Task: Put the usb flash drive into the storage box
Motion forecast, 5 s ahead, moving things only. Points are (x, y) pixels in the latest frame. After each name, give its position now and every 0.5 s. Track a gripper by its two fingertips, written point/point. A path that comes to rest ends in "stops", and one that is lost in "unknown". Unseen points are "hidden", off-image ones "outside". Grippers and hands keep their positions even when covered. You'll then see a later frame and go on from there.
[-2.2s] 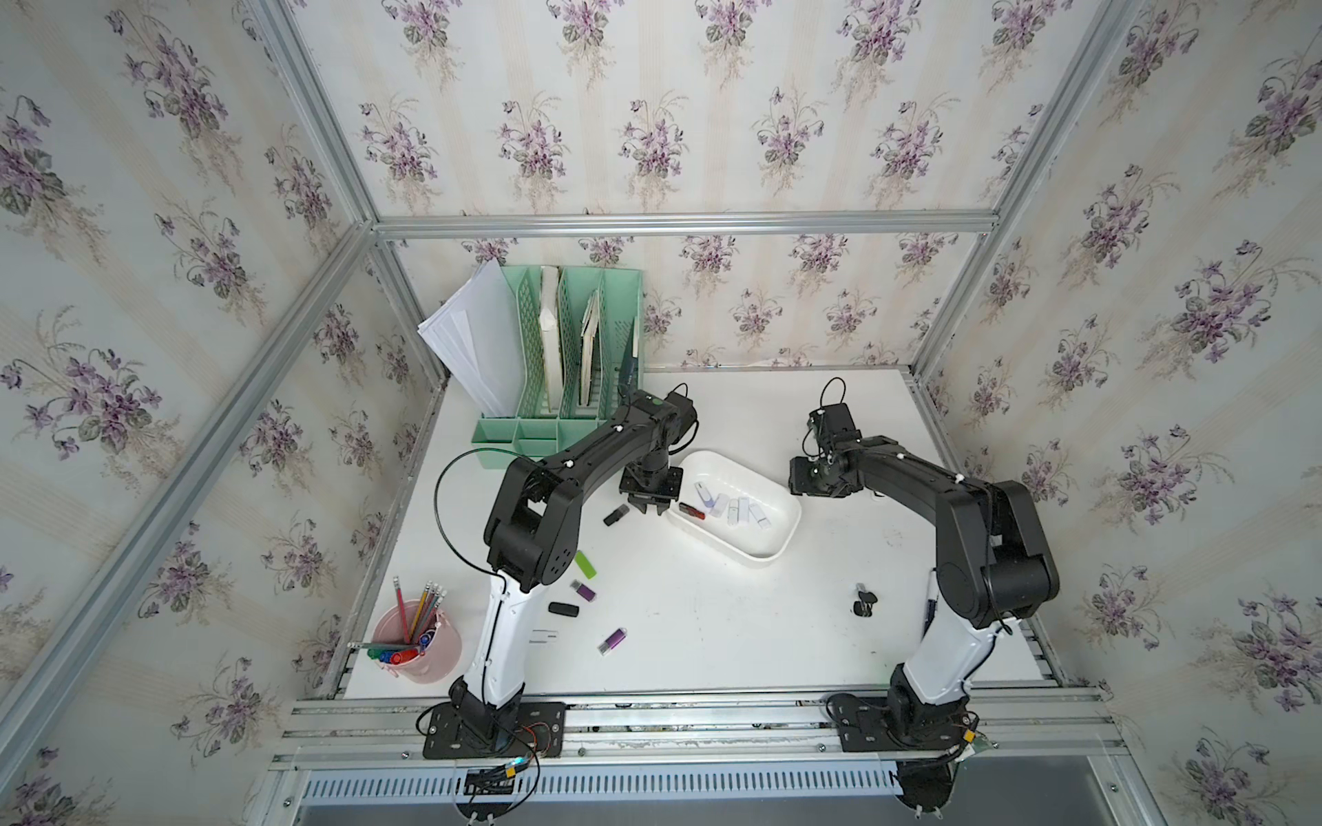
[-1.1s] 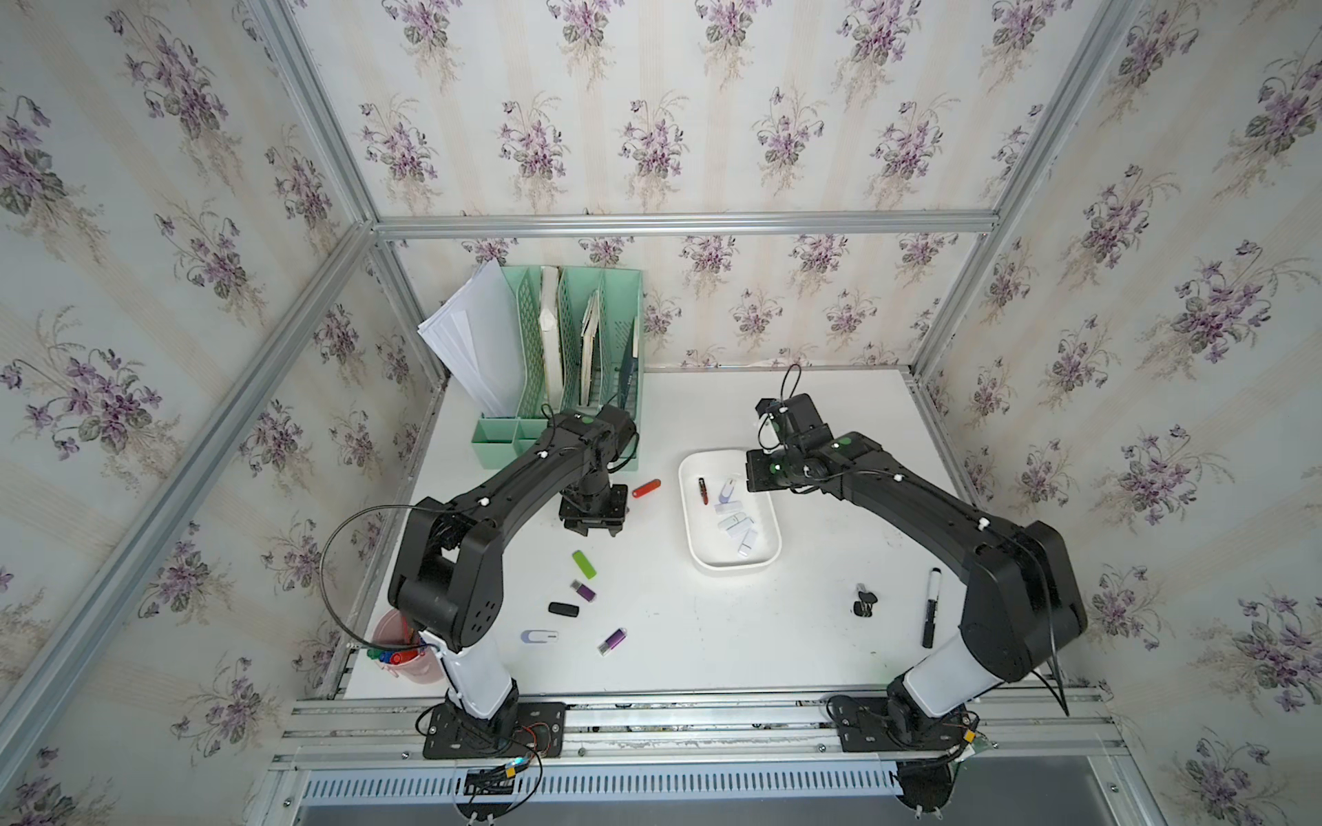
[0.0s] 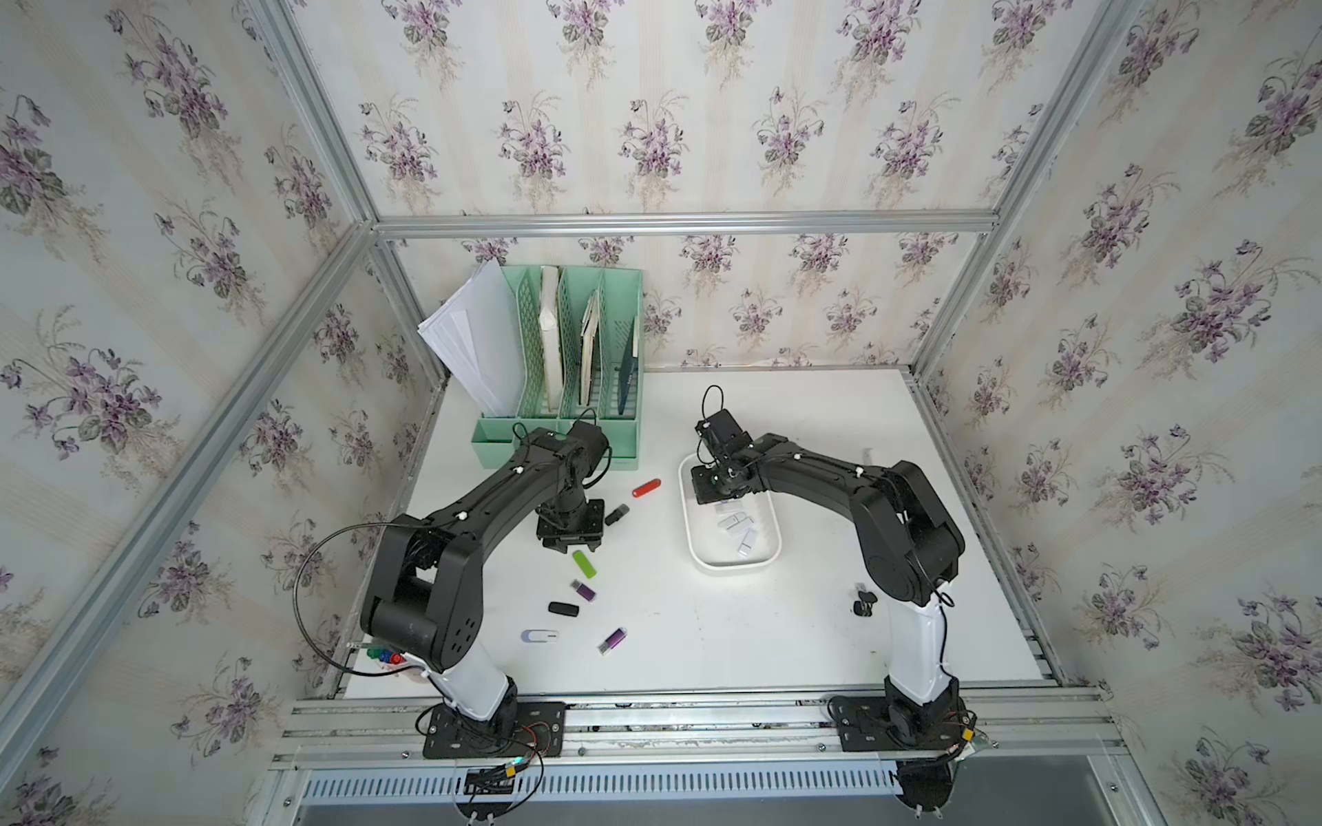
green usb drive: (582, 562) (582, 562) (582, 562) (582, 562) (582, 562) (582, 562) (582, 562) (584, 563) (585, 564) (583, 538) (621, 499)
robot's left gripper: (567, 550)/(593, 549) (566, 552)/(592, 551) (566, 551)/(592, 550) (566, 551)/(592, 549) (556, 566)/(591, 565) (558, 570)/(597, 568) (565, 565)/(597, 564) (575, 569)/(593, 568) (579, 568)/(590, 568) (577, 544)/(588, 544) (619, 497)/(631, 497)
robot's right gripper: (704, 489)/(705, 489) (708, 489)/(710, 488) (697, 494)/(699, 493) (712, 490)/(714, 490) (719, 475)/(721, 475) (713, 483)/(715, 483) (716, 490)/(717, 490) (691, 510)/(693, 509) (684, 513)/(686, 513) (694, 508)/(696, 508) (790, 499)/(792, 499)

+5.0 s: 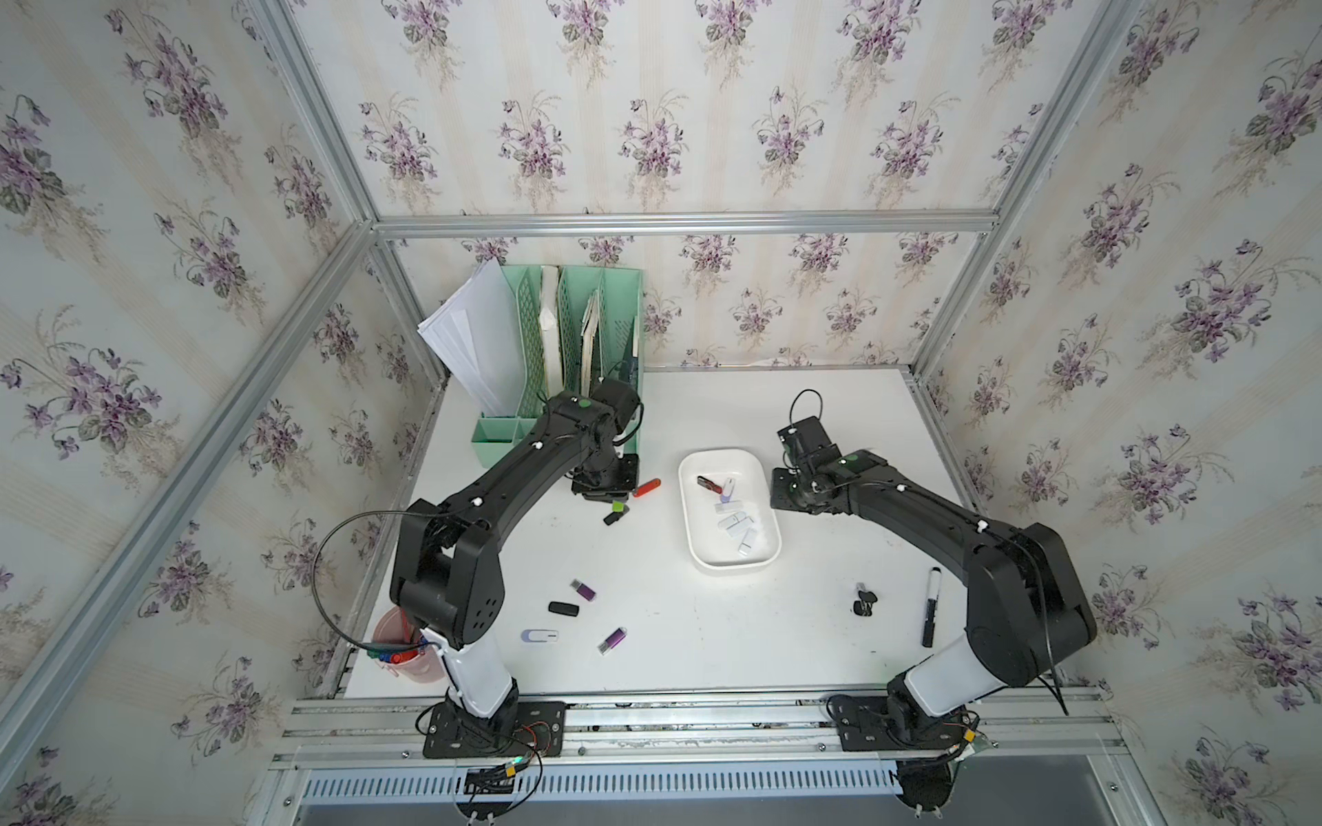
green usb drive: (618, 500) (667, 481) (688, 504) (694, 510) (694, 510) (694, 510) (694, 510) (694, 510) (694, 510) hidden (694, 510)
black and grey usb drive: (616, 514) (616, 514) (616, 514) (616, 514) (616, 514) (616, 514) (616, 514) (616, 514) (617, 514) (587, 514) (565, 514)
robot's left gripper: (615, 499)/(626, 499) (664, 481)/(676, 481) (684, 491)/(697, 492) (679, 491)/(703, 494) (588, 514)/(628, 519) (599, 501)/(630, 511) (602, 509)/(626, 517) (611, 514)/(625, 519) (614, 516)/(623, 519) (583, 515)/(593, 517) (561, 514)/(572, 514)
robot's right gripper: (784, 496)/(786, 496) (779, 526)/(780, 526) (775, 521)/(777, 522) (783, 511)/(785, 511) (731, 508)/(751, 508) (730, 507)/(749, 507) (730, 508)/(748, 507) (730, 509)/(747, 508) (715, 523)/(732, 520) (664, 567)/(686, 557) (631, 510)/(652, 504)

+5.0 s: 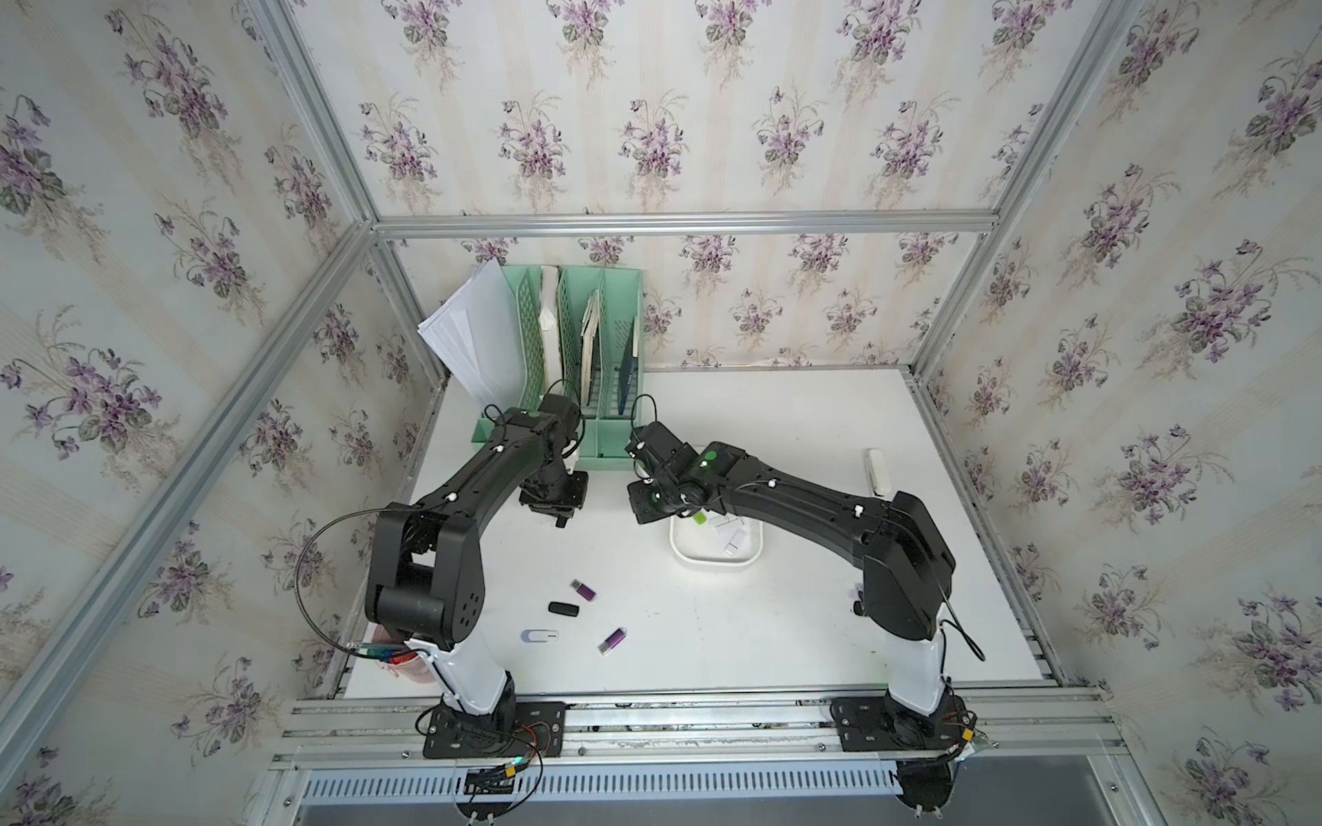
robot's right gripper: (634, 506)/(650, 501) (645, 475)/(647, 474) (649, 467)/(650, 467) (650, 468)/(652, 468) (651, 480)/(653, 480) (649, 490)/(651, 489) stops

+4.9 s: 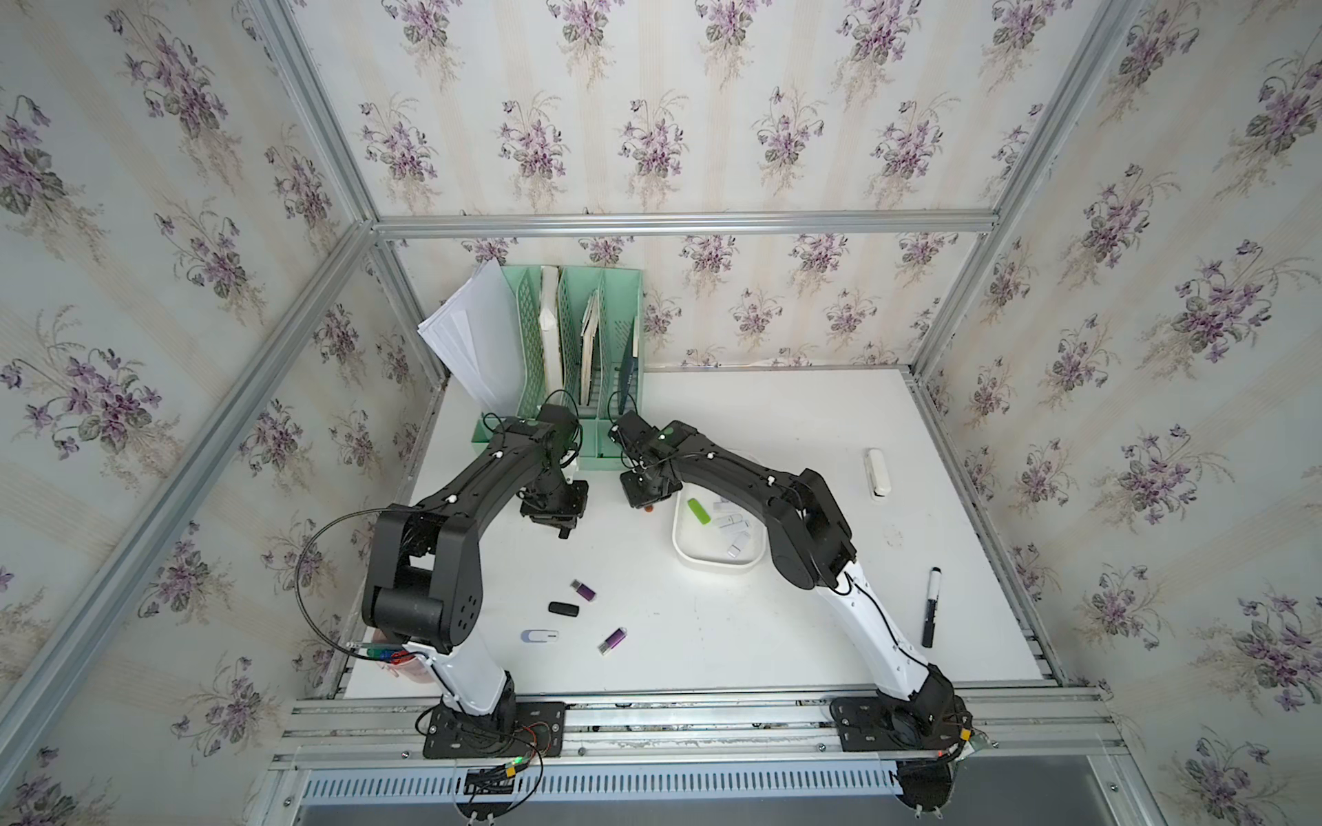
white storage box: (719, 506) (719, 506) (719, 506) (719, 506) (719, 506) (719, 506) (719, 506) (719, 506) (715, 506) (698, 506) (688, 506)
red usb drive: (647, 498) hidden hidden hidden (702, 494) (701, 494) (700, 494) (700, 494) (700, 494) hidden hidden
black and grey usb drive: (566, 527) (571, 523) (575, 519) (580, 518) (580, 520) (580, 520) (612, 510) (663, 498) (686, 508) (678, 521) (673, 531)
robot's left gripper: (564, 525)/(574, 525) (564, 524)/(574, 524) (574, 517)/(584, 518) (579, 516)/(590, 517) (580, 517)/(591, 518) (580, 519)/(590, 519) (588, 510)/(599, 511) (661, 494)/(672, 497) (682, 502)/(693, 506) (674, 512)/(685, 516) (667, 531)/(679, 535)
robot's right gripper: (641, 498)/(648, 495) (653, 471)/(661, 469) (705, 487)/(714, 485) (705, 492)/(713, 491) (700, 495)/(708, 493) (698, 486)/(712, 484) (715, 466)/(729, 464) (789, 485)/(805, 487) (762, 525)/(779, 526) (754, 538)/(771, 540) (765, 532)/(782, 535)

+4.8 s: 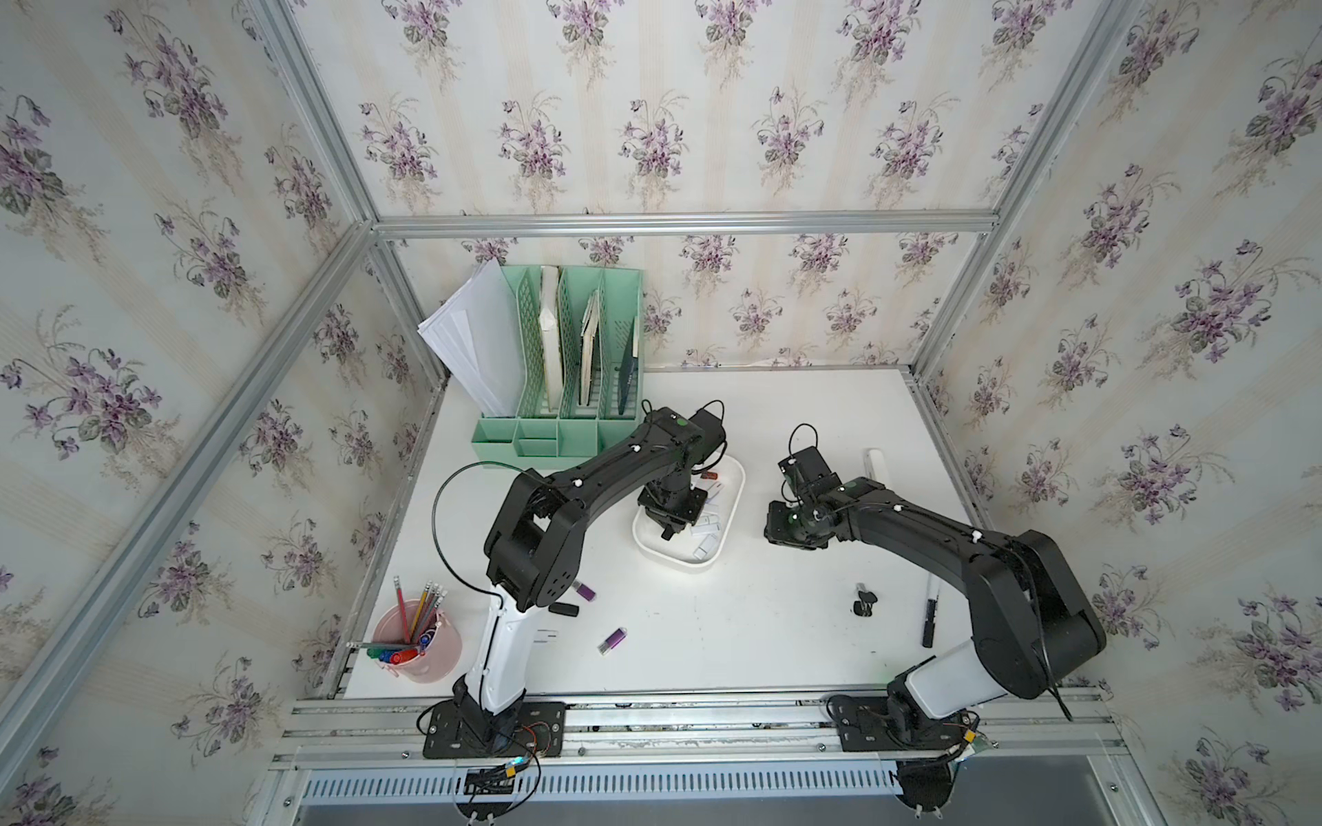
robot's left gripper: (668, 526)/(679, 530) (669, 535)/(680, 539) (669, 537)/(686, 543) (634, 504)/(650, 507) (581, 545)/(602, 548) (538, 618)/(580, 613) (542, 666)/(553, 662) (522, 669)/(561, 652) (521, 659)/(558, 634) (519, 649)/(552, 624) (528, 646)/(557, 624)
robot's right gripper: (765, 534)/(782, 537) (766, 531)/(784, 534) (767, 526)/(786, 528) (758, 485)/(768, 486) (700, 486)/(702, 486) (691, 505)/(693, 505) (692, 518)/(694, 518) stops

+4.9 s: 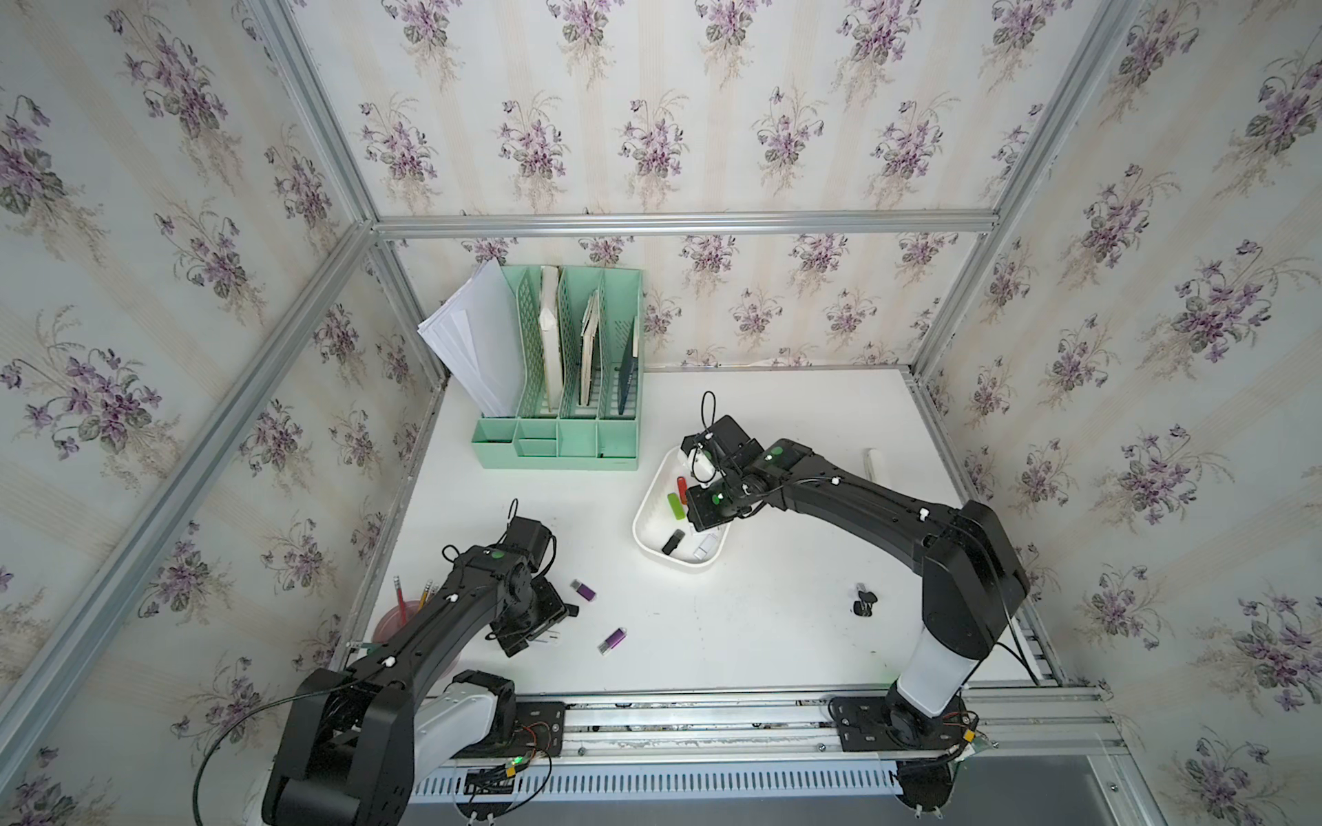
lilac and white usb drive: (539, 636) (539, 636) (535, 640) (539, 619) (527, 543) (494, 502) (539, 582) (547, 597) stops
robot's left gripper: (527, 644)/(557, 621) (531, 647)/(551, 632) (533, 647)/(544, 640) (539, 622)/(550, 616) (525, 544)/(538, 537) (489, 503)/(502, 495) (502, 523)/(515, 516) (497, 532)/(526, 512) (498, 542)/(529, 521) (500, 547)/(530, 525) (503, 556)/(533, 535)
robot's right gripper: (690, 518)/(691, 517) (688, 519)/(690, 519) (678, 536)/(679, 535) (663, 570)/(674, 563) (636, 595)/(651, 581) (584, 598)/(599, 582) stops

